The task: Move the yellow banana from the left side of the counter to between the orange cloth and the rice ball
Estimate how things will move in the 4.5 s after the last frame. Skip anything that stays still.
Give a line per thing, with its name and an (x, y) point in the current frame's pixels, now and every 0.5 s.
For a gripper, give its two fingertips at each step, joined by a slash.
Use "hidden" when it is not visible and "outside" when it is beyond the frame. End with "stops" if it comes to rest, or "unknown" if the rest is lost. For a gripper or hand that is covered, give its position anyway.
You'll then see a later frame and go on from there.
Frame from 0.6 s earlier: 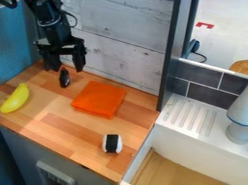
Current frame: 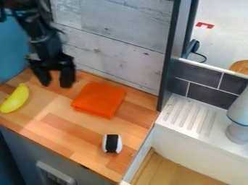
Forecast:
yellow banana: (16, 99) (16, 99) (16, 99) (20, 100) (29, 97) (49, 88) (87, 90) (116, 108) (123, 115) (125, 119)
black robot gripper: (46, 86)/(66, 87) (29, 89)/(49, 93) (12, 93)/(33, 98) (9, 99)/(28, 105) (20, 100)/(37, 106) (41, 91)/(57, 98) (80, 93)/(96, 101) (108, 111)/(124, 119) (114, 120)/(133, 130) (108, 114)/(131, 122)

